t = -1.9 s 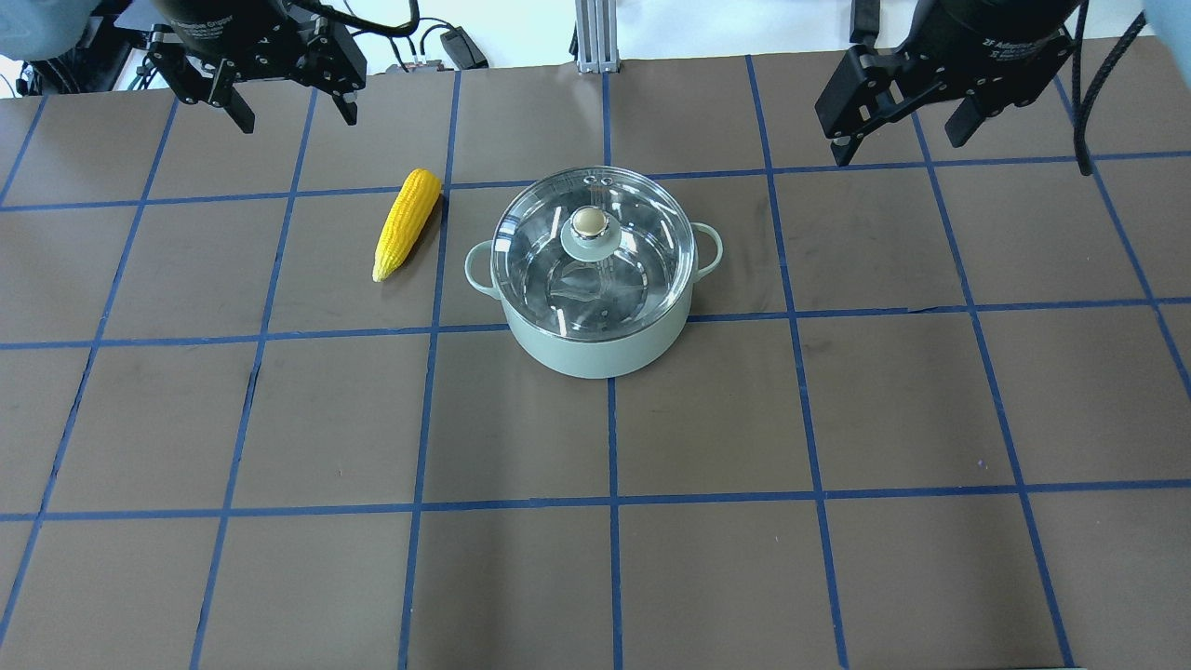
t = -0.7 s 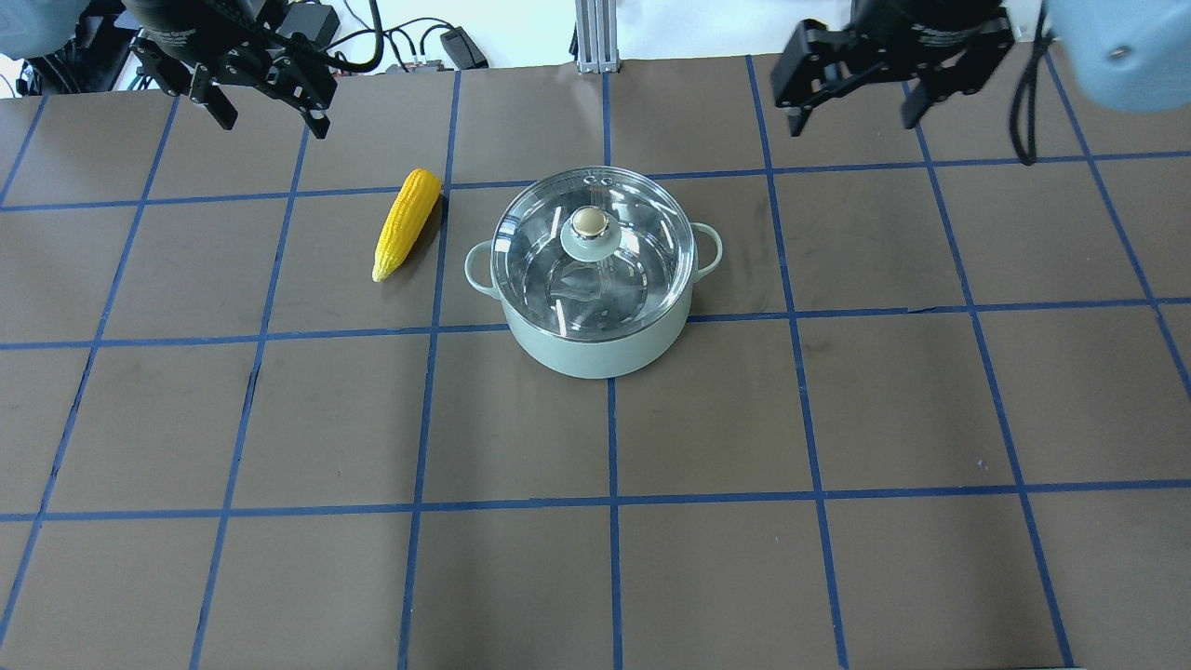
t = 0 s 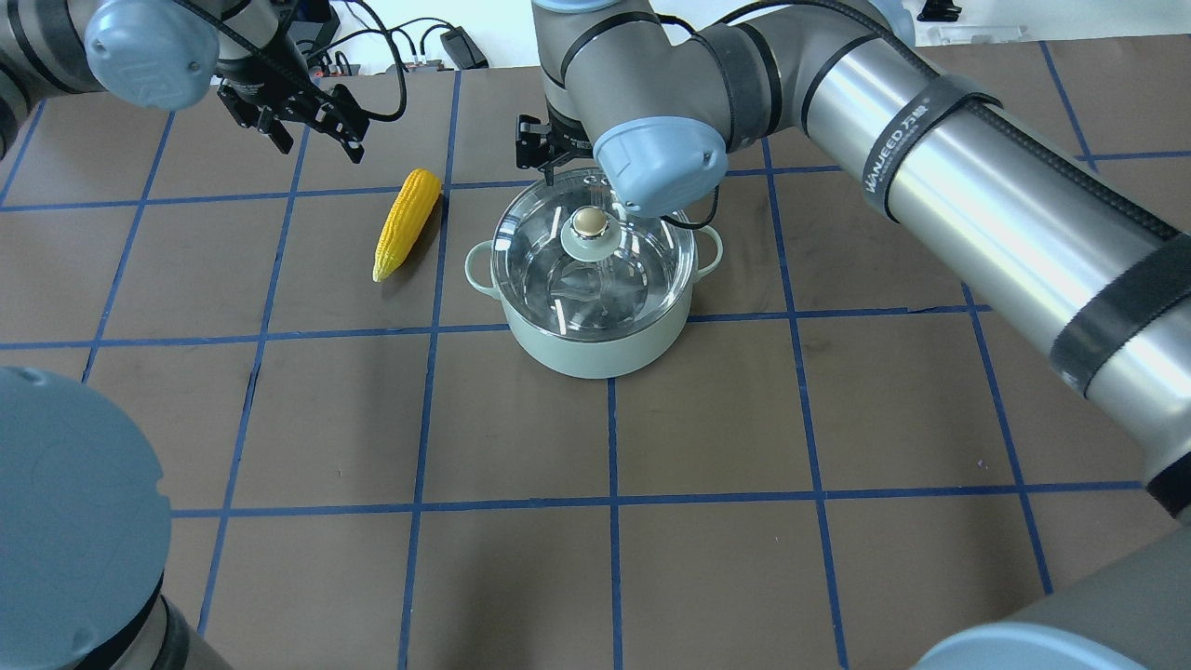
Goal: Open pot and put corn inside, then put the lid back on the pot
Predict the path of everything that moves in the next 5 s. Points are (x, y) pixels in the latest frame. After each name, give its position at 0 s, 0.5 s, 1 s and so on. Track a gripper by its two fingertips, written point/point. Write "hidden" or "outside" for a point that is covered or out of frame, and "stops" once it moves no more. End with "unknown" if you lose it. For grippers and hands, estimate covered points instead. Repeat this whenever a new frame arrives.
yellow corn cob: (408, 223) (408, 223) (408, 223) (408, 223) (397, 222) (386, 211) (376, 206) stops
glass lid with knob: (594, 251) (594, 251) (593, 251) (588, 255) (585, 253) (587, 255) (588, 255) (588, 255) (588, 255) (588, 252) (606, 229)
robot's left gripper: (292, 149)/(357, 157) (321, 178)/(380, 185) (351, 196)/(406, 199) (365, 215)/(419, 217) (374, 224)/(419, 224) (381, 218)/(407, 217) (367, 206)/(393, 204) stops
robot's right gripper: (548, 175)/(626, 179) (545, 208)/(618, 214) (556, 218)/(608, 224) (559, 222)/(594, 226) (556, 217)/(591, 222) (591, 189)/(592, 189) (601, 179)/(602, 179) (545, 201)/(591, 209) (533, 220)/(607, 232) (551, 228)/(597, 234) (554, 210)/(595, 215)

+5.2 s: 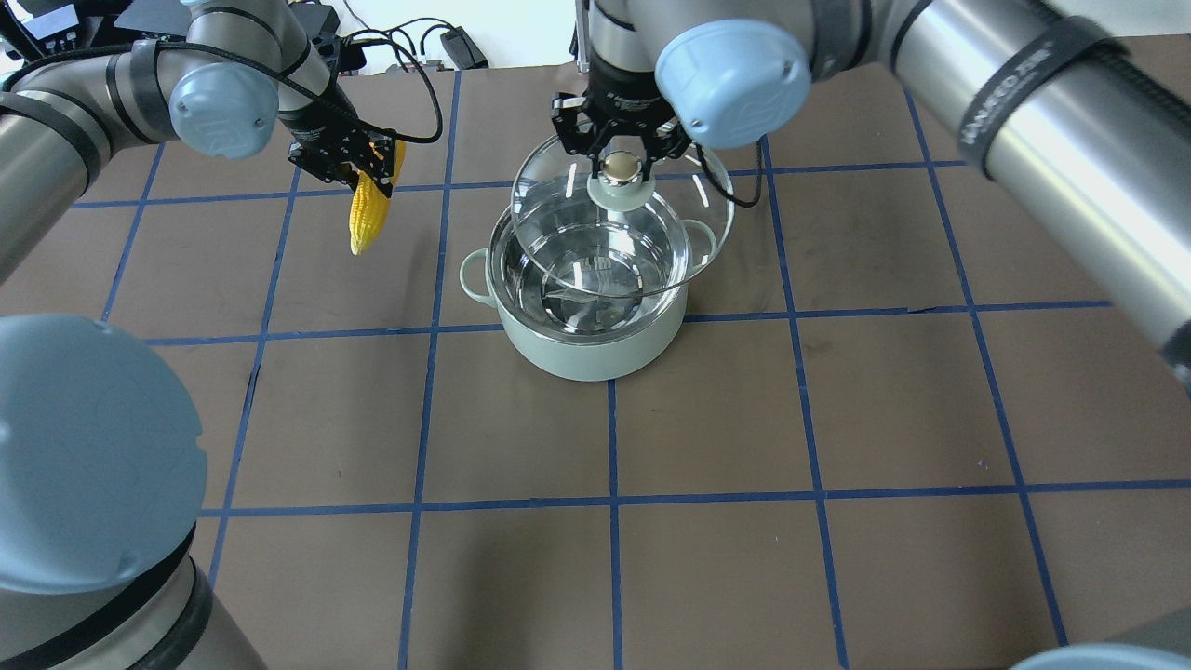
yellow corn cob: (374, 194) (435, 172) (540, 190) (556, 219) (571, 248) (585, 274) stops
glass lid with knob: (622, 208) (852, 155) (977, 164) (977, 169) (977, 174) (976, 179) (956, 180) (862, 189) (769, 198) (688, 209) (648, 226)
robot's left gripper: (368, 196)/(389, 194) (421, 169)/(444, 163) (533, 182)/(558, 175) (571, 227)/(595, 220) (571, 275)/(595, 268) (575, 274)/(598, 267) (565, 274)/(612, 258) (525, 266)/(597, 246) (456, 221)/(534, 210) (323, 179)/(410, 174) (253, 159)/(349, 155)
robot's right gripper: (575, 183)/(617, 188) (784, 130)/(829, 128) (938, 141)/(981, 136) (949, 154)/(990, 149) (945, 159)/(985, 154) (941, 160)/(982, 155) (935, 158)/(977, 155) (911, 157)/(954, 154) (815, 155)/(860, 154) (650, 175)/(693, 178) (567, 205)/(608, 207)

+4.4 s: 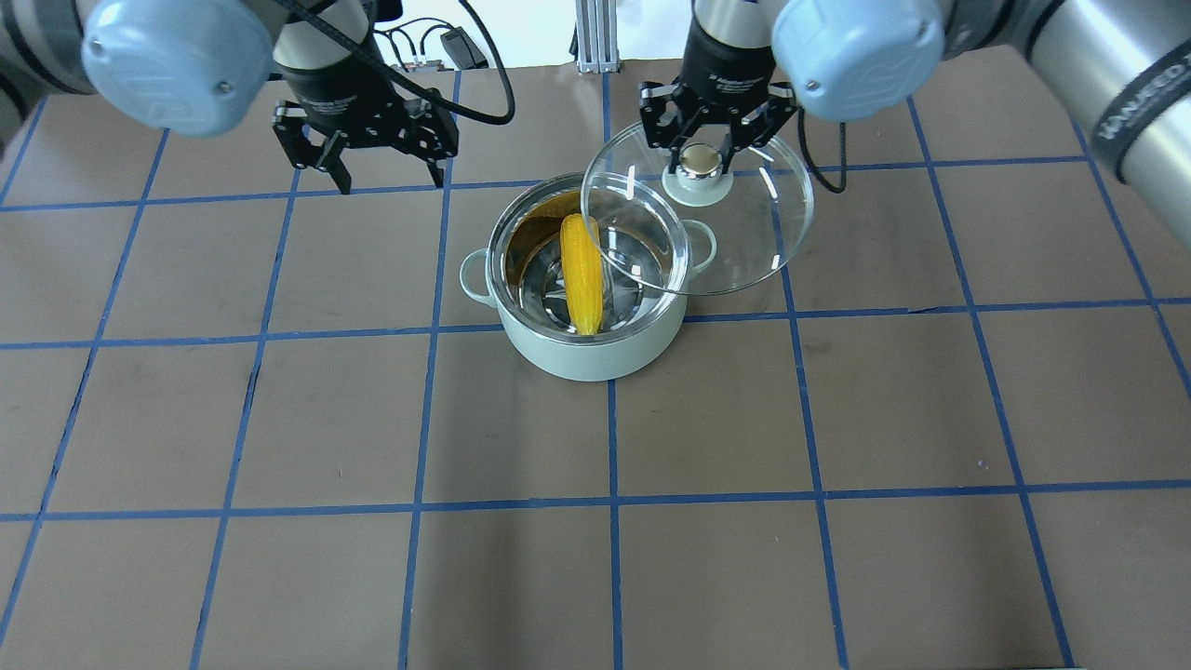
glass lid with knob: (698, 205) (658, 222) (618, 239) (581, 255) stops
robot's left gripper: (357, 190)/(442, 183) (259, 161)/(354, 157) stops
robot's right gripper: (685, 168)/(728, 170) (576, 200)/(618, 203) (558, 213)/(598, 216) (545, 222)/(586, 226) (548, 226)/(588, 230) (547, 222)/(587, 226) (549, 226)/(589, 229) (557, 226)/(597, 228) (557, 226)/(597, 229) (548, 219)/(608, 222) (620, 164)/(702, 163)

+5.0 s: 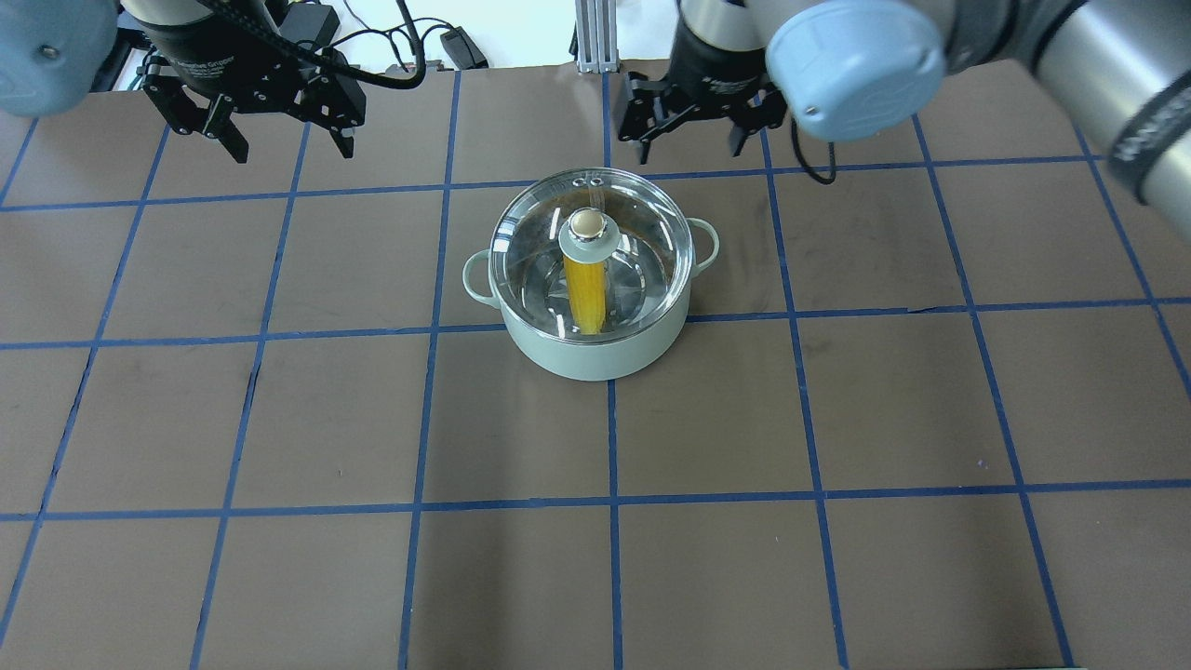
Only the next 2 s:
robot's left gripper: (251, 157)/(348, 152) (253, 154)/(349, 149) (274, 153)/(368, 145) stops
robot's right gripper: (614, 166)/(697, 165) (803, 150)/(900, 130) (820, 156)/(919, 130) (816, 139)/(914, 111) (816, 137)/(914, 109)

